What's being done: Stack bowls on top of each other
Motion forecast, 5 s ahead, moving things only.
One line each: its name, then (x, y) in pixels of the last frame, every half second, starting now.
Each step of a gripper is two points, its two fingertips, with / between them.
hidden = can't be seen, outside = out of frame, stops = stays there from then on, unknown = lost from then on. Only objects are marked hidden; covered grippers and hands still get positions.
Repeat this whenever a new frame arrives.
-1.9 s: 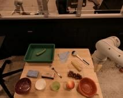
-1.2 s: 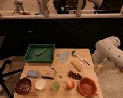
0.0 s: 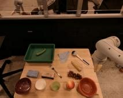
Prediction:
red-orange bowl: (87, 87) (87, 87) (87, 87) (87, 87) (87, 87) (87, 87) (87, 87) (87, 87) (88, 87) (89, 85) (90, 82)
robot's right gripper: (95, 72)/(92, 58) (95, 73)/(92, 60) (93, 75)/(91, 63) (90, 76)/(89, 64) (88, 78)/(86, 66) (88, 80)/(85, 69) (88, 82)/(86, 71) (89, 83)/(86, 72) (87, 82)/(85, 74) (86, 79)/(86, 76) (88, 76)/(88, 74)

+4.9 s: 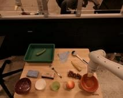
red-orange bowl: (89, 83) (91, 80) (93, 77) (91, 73) (86, 69) (82, 66) (80, 65) (80, 66) (71, 66) (62, 65) (57, 66)
robot's right gripper: (88, 77)/(87, 75) (91, 74)/(91, 71) (93, 71)/(92, 69) (92, 67)/(92, 64) (87, 62)/(87, 59) (80, 59)/(80, 57) (80, 59)/(80, 56) (80, 59)/(80, 57) (72, 60)/(71, 57) (62, 59)/(61, 56) (55, 59)/(54, 56)

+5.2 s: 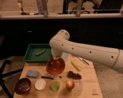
red-orange bowl: (56, 66) (56, 66) (51, 66) (44, 67) (36, 68) (33, 70) (32, 71) (27, 75) (20, 80) (18, 83) (19, 84)
robot's right gripper: (55, 59)/(54, 56) (55, 59)/(54, 56) (51, 59)/(51, 56) (45, 57)/(45, 55) (38, 61)/(38, 58) (34, 63)/(35, 60) (34, 63)/(35, 60) (29, 67)/(30, 64) (21, 71)/(22, 68) (19, 75)/(19, 72) (20, 76)/(20, 73)

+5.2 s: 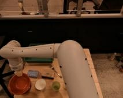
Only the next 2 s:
robot's right gripper: (20, 76)/(20, 74) (20, 78)/(20, 75) (20, 78)/(20, 75) (19, 82)/(21, 72) (19, 83)/(21, 71)

